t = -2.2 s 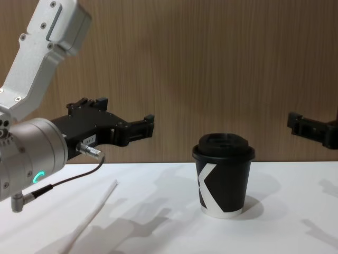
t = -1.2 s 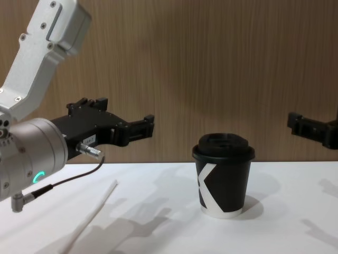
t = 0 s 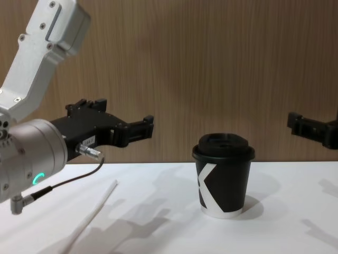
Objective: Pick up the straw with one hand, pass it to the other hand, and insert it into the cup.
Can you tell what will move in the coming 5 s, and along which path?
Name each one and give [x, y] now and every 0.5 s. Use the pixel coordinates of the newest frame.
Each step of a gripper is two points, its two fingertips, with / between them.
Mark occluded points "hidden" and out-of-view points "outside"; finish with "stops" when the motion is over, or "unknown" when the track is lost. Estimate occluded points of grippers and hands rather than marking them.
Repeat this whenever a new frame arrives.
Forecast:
left gripper: [149, 127]/[101, 108] [137, 143]/[82, 132] [118, 156]/[64, 149] [99, 170]/[45, 165] [83, 182]/[29, 180] [81, 187]/[28, 183] [89, 193]/[38, 183] [90, 200]/[39, 190] [96, 208]/[44, 199] [100, 217]/[49, 209] [102, 224]/[50, 218]

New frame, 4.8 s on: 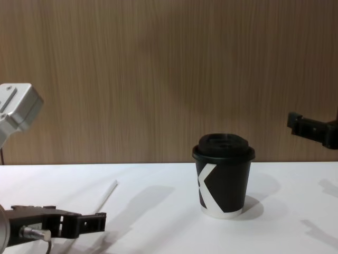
left gripper: [102, 222]/[50, 215] [101, 227]/[49, 222] [101, 227]/[48, 223] [98, 226]/[49, 223] [95, 226]/[51, 224] [91, 226]/[53, 224] [89, 225]/[56, 224] [86, 226]/[59, 224] [84, 226]/[61, 225] [81, 226]/[63, 225] [79, 226]/[65, 225]

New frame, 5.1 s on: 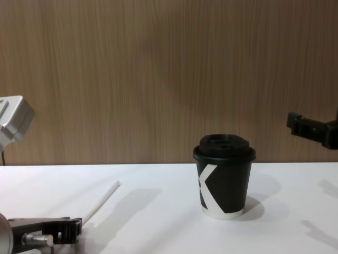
white paper straw: [89, 216] [88, 215] [90, 208] [94, 184] [101, 135] [110, 82] [119, 30] [135, 24] [157, 25] [170, 26] [175, 27]
left gripper: [78, 226]/[66, 225] [77, 226]/[68, 226] [77, 224]/[70, 223] [79, 200]/[72, 199] [87, 149]/[81, 148] [99, 92]/[93, 91] [111, 35]/[106, 35] [131, 25]/[126, 25] [155, 25]/[150, 25] [166, 29]/[161, 29] [170, 29]/[164, 29]
right gripper: [292, 121]/[337, 111] [292, 121]/[337, 111] [292, 121]/[337, 111] [292, 121]/[337, 111] [292, 121]/[337, 111] [292, 121]/[337, 111] [292, 121]/[337, 111] [292, 121]/[337, 111] [292, 121]/[337, 111] [292, 121]/[337, 111] [287, 90]/[337, 74]

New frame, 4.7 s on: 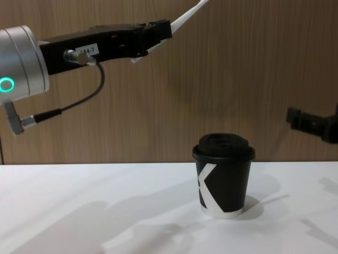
right gripper: [290, 116]/[337, 105] [285, 74]/[337, 53] [293, 55]/[332, 24] [296, 36]/[322, 0] [277, 16]/[295, 0] [263, 10]/[280, 0] [255, 2]/[269, 0] [253, 0]/[264, 0] [249, 0]/[256, 0] [241, 1]/[245, 0] [235, 10]/[238, 0]

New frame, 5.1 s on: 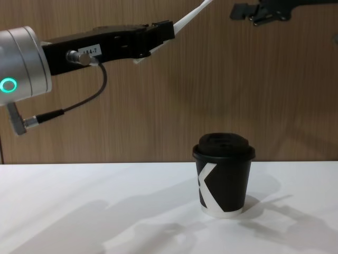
white paper straw: [177, 27] [177, 27] [177, 27] [177, 27] [178, 27] [184, 29] [198, 36] [206, 36] [214, 34] [225, 32] [236, 34]
left gripper: [172, 30]/[166, 30] [172, 30]/[166, 30] [172, 30]/[166, 30] [172, 30]/[166, 30] [172, 30]/[166, 30] [174, 30]/[165, 29] [185, 30]/[161, 29] [194, 30]/[153, 29] stops
right gripper: [234, 12]/[237, 0] [231, 19]/[231, 0] [227, 24]/[226, 0] [223, 17]/[219, 0] [219, 10]/[212, 0] [218, 5]/[212, 0] [220, 4]/[215, 0] [222, 1]/[219, 0] [228, 0]/[226, 0] [233, 0]/[232, 0] [240, 0]/[240, 0]

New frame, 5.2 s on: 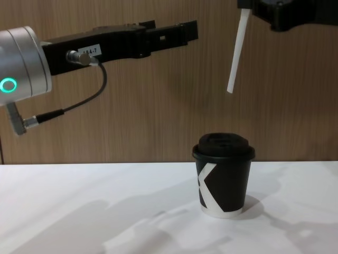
white paper straw: [241, 35] [241, 38] [241, 40] [238, 52] [236, 57] [234, 62] [234, 64] [236, 66] [236, 67] [236, 69] [235, 71]
right gripper: [243, 1]/[244, 0] [244, 2]/[245, 0] [245, 3]/[246, 1] [240, 16]/[241, 13] [236, 27]/[238, 24] [233, 38]/[235, 35] [232, 45]/[234, 41] [233, 49]/[235, 46] [234, 51]/[236, 48] [232, 55]/[235, 51] [230, 60]/[233, 57]

